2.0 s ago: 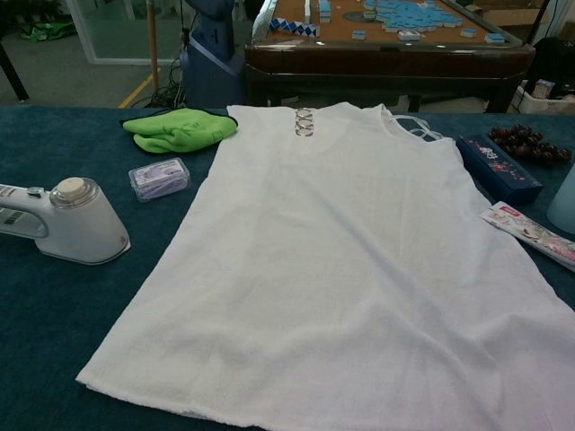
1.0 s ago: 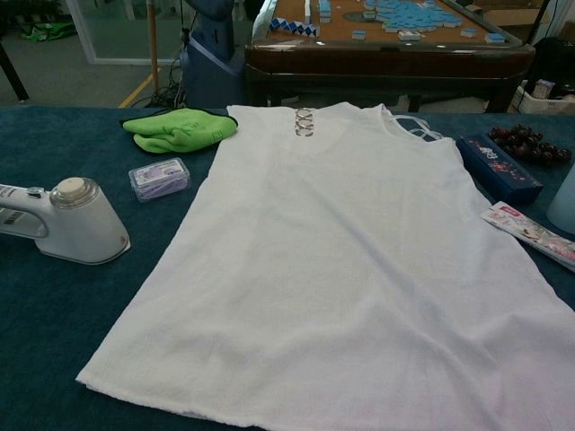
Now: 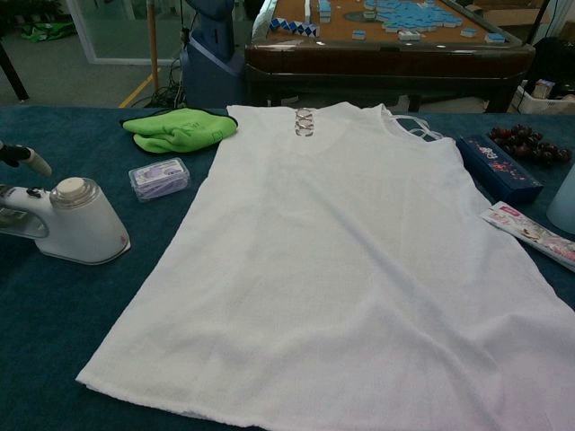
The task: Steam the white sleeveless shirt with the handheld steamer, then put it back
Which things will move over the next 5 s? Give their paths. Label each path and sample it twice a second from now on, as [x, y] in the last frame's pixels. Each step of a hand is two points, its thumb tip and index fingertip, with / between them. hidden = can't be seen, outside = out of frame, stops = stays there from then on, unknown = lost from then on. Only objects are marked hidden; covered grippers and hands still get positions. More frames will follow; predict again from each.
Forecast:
white handheld steamer: [69, 221] [69, 220] [71, 218] [75, 210] [73, 197] [99, 187] [165, 195] [226, 214] [245, 224] [240, 210] [248, 221]
left robot hand: [22, 217]/[49, 174] [33, 217]/[56, 180] [40, 215]/[61, 186] [41, 212]/[63, 182] [37, 204]/[55, 171] [58, 193]/[79, 158] [126, 191]/[150, 159] [197, 206]/[217, 173] [219, 215]/[235, 186] [211, 202]/[227, 172] [218, 212]/[236, 183]
right robot hand: outside outside outside outside outside [573, 215]/[537, 162] [559, 253]/[494, 227] [547, 308]/[463, 290] [527, 366]/[464, 278] [441, 339]/[401, 267] [431, 364]/[391, 290]

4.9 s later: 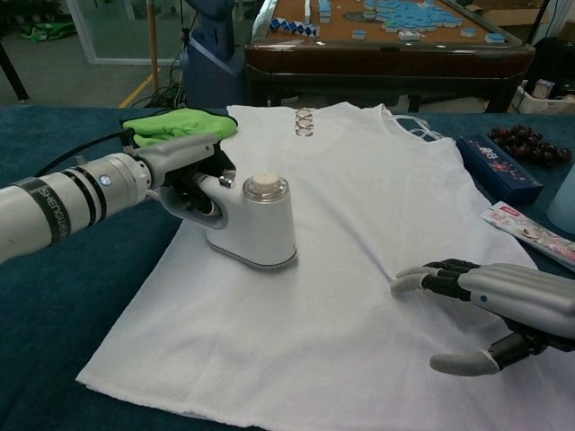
white handheld steamer: [243, 219] [264, 228] [272, 215] [266, 212] [262, 226] [264, 238] [258, 242] [230, 222] [238, 222] [272, 232] [266, 226]
left robot hand: [214, 210]/[232, 181] [236, 221]/[253, 189] [249, 214]/[261, 185] [241, 208]/[256, 177] [235, 219]/[252, 185] [234, 231]/[252, 197] [228, 234]/[247, 202] [203, 214]/[222, 184] [211, 213]/[230, 182] [245, 225]/[264, 192] [240, 218]/[258, 187]
right robot hand: [430, 362]/[391, 288] [431, 374]/[390, 296] [433, 379]/[389, 301] [438, 381]/[392, 302] [438, 383]/[392, 304] [438, 385]/[393, 305] [442, 387]/[395, 307] [441, 386]/[394, 306] [440, 387]/[393, 307] [446, 391]/[397, 309] [445, 391]/[396, 308]

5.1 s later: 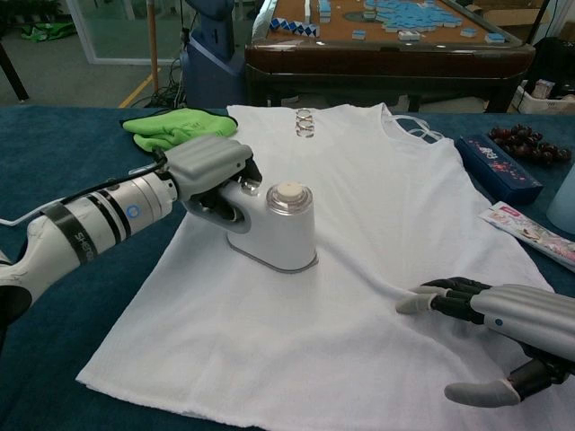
white handheld steamer: [263, 224] [243, 198] [217, 184] [212, 200] [200, 218] [175, 232] [132, 194] [74, 174] [65, 197] [77, 209] [78, 213]
left robot hand: [238, 216]/[256, 185] [220, 189]/[236, 161] [195, 175]/[210, 148] [188, 191]/[208, 163] [173, 209]/[195, 179] [146, 221]/[171, 189] [102, 189]/[128, 155] [41, 171]/[65, 141] [32, 195]/[56, 164] [46, 209]/[77, 168] [40, 214]/[88, 138]
right robot hand: [445, 391]/[395, 308] [447, 391]/[397, 308] [447, 391]/[397, 308] [447, 395]/[396, 310] [449, 399]/[397, 312] [449, 401]/[395, 313] [439, 351]/[391, 263] [469, 226]/[422, 138] [522, 175]/[478, 90] [541, 170]/[497, 86] [555, 157]/[515, 75]

